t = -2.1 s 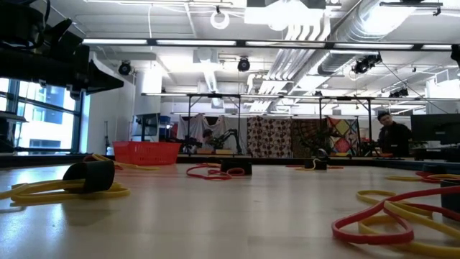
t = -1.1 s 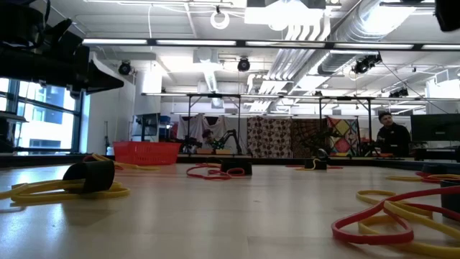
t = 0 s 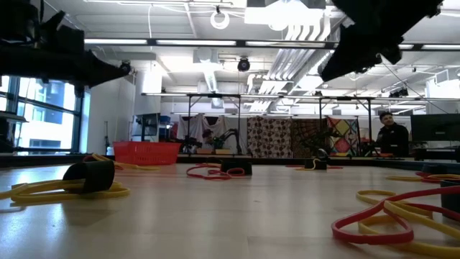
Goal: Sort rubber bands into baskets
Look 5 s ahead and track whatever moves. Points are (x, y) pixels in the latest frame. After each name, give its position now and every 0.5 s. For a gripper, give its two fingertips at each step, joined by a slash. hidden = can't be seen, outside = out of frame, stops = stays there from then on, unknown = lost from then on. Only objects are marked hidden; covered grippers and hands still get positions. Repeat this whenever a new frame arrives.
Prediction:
robot's left gripper: (125, 73)/(125, 73) (130, 80)/(130, 80) (138, 86)/(138, 86) (155, 95)/(155, 95) (191, 105)/(191, 105) (232, 103)/(232, 103) (258, 109)/(258, 109) (255, 123)/(255, 123) stops
robot's right gripper: (320, 80)/(320, 80) (281, 97)/(281, 97) (242, 86)/(242, 86) (241, 94)/(241, 94) (258, 93)/(258, 93) (289, 72)/(289, 72) (318, 48)/(318, 48) (319, 66)/(319, 66) (306, 100)/(306, 100) (303, 121)/(303, 121) (299, 146)/(303, 146)

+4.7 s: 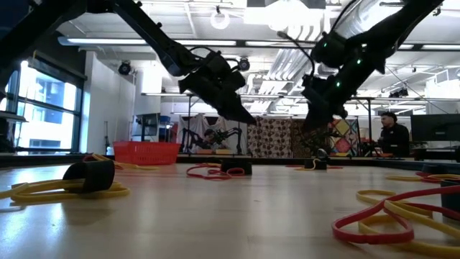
red rubber band: (314, 167) (314, 167) (310, 164) (303, 158) (296, 153) (289, 149) (281, 147) (277, 147) (272, 156) (267, 166) (266, 168)
robot's left gripper: (256, 122)/(256, 122) (254, 123)/(254, 123) (255, 123)/(255, 123) (257, 123)/(257, 123) (263, 131)/(263, 131) (266, 129)/(267, 132) (267, 129)/(268, 130) (263, 133)/(263, 133) (262, 133)/(262, 133) (255, 147)/(254, 148) (253, 160)/(251, 162)
robot's right gripper: (302, 133)/(304, 133) (300, 153)/(304, 153) (303, 166)/(305, 166) (292, 149)/(292, 149) (279, 132)/(279, 132) (280, 125)/(280, 125) (278, 122)/(278, 122) (277, 122)/(277, 122) (275, 121)/(275, 121) (276, 122)/(277, 123) (277, 123)/(278, 124)

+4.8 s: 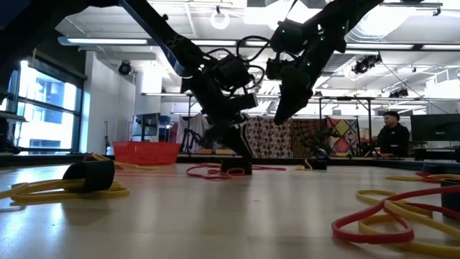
robot's right gripper: (275, 122)/(277, 123) (278, 123)/(279, 125) (284, 126)/(286, 128) (302, 131)/(304, 134) (321, 121)/(324, 123) (319, 109)/(321, 111) stops

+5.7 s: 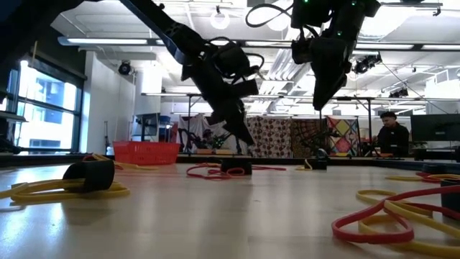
red rubber band: (266, 168) (266, 168) (266, 168) (261, 162) (235, 130) (209, 99) (178, 80) (153, 114) hidden hidden hidden
robot's left gripper: (253, 144)/(253, 144) (257, 159)/(257, 162) (257, 163)/(257, 166) (253, 168)/(252, 168) (247, 144)/(247, 144) (231, 83)/(231, 83) (187, 65)/(187, 65) (160, 110)/(160, 110) (157, 134)/(157, 134) (155, 140)/(156, 140) (157, 135)/(158, 136)
robot's right gripper: (315, 107)/(317, 109) (313, 106)/(315, 108) (313, 105)/(315, 108) (313, 106)/(315, 108) (315, 106)/(317, 109) (307, 101)/(308, 104) (301, 98)/(301, 101) (295, 95)/(296, 98) (286, 92)/(288, 95) (276, 86)/(277, 87) (269, 82)/(269, 82)

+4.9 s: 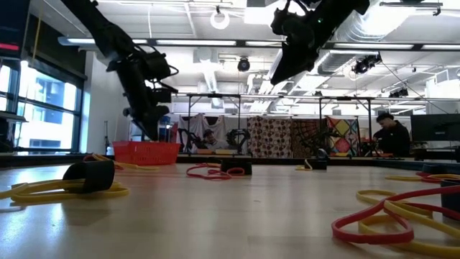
robot's left gripper: (155, 139)/(157, 140) (171, 106)/(172, 106) (170, 87)/(171, 87) (171, 85)/(171, 85) (171, 88)/(171, 88) (175, 84)/(175, 83) (184, 75)/(182, 74) (171, 81)/(169, 80) stops
robot's right gripper: (272, 83)/(272, 83) (255, 96)/(255, 96) (243, 90)/(243, 90) (267, 111)/(267, 111) (282, 113)/(282, 113) (313, 141)/(316, 141) (321, 147)/(326, 145) (319, 148)/(324, 146) (318, 149)/(323, 148) (317, 151)/(322, 151) (316, 156)/(324, 154)

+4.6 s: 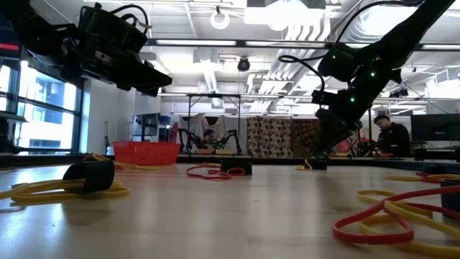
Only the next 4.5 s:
wide black rubber band: (316, 164) (316, 164) (323, 145) (330, 124) (338, 104) (406, 78) (459, 67) hidden hidden hidden
robot's right gripper: (316, 151)/(321, 150) (316, 159)/(324, 157) (322, 165)/(324, 164) (336, 148)/(336, 148) (348, 102)/(348, 102) (439, 68)/(439, 68) outside outside outside outside

